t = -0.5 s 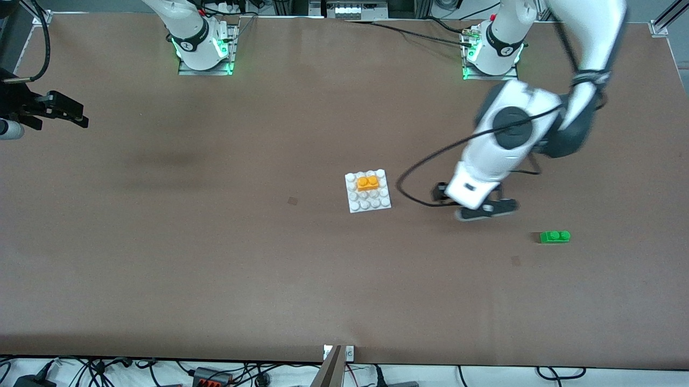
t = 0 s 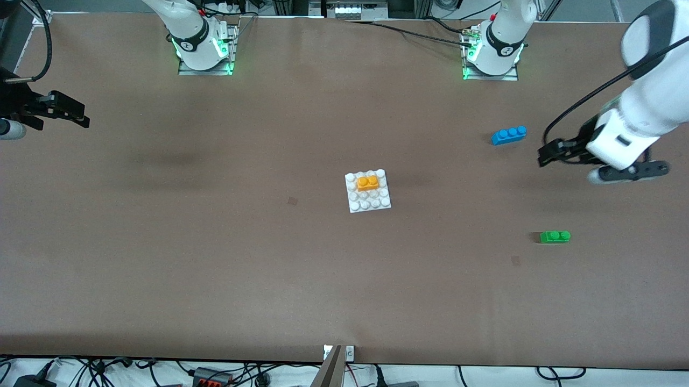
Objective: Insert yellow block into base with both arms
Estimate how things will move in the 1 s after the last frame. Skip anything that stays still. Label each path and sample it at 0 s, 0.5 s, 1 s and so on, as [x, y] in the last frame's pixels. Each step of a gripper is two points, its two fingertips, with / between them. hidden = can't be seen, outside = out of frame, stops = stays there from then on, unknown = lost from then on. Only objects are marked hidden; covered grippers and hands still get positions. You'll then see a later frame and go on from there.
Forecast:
robot's left gripper: [538, 165]/[575, 161] [549, 144]/[588, 142] [552, 146]/[591, 143]

